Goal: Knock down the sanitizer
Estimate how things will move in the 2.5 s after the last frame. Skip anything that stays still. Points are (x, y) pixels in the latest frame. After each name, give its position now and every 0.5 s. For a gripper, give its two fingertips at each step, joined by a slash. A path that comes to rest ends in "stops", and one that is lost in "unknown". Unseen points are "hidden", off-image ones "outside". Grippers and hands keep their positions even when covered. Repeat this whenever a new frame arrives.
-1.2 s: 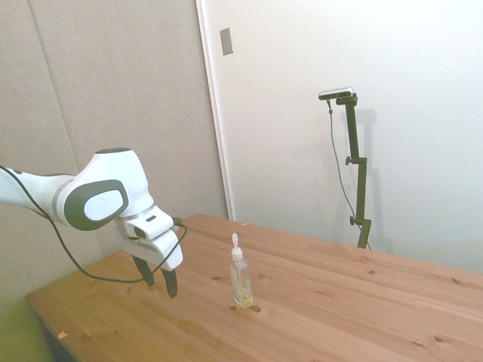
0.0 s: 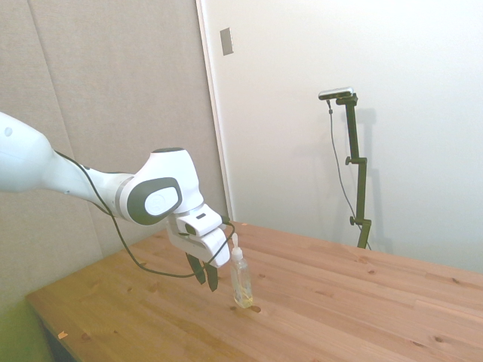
clear sanitizer pump bottle: (241, 277) (253, 279) (266, 281) (273, 281) (275, 281) (278, 281)
robot gripper: (202, 284)/(213, 290) (221, 279)/(228, 283) (241, 275)/(244, 277) (252, 270)/(255, 272) (258, 265)/(263, 269) (264, 260)/(272, 265)

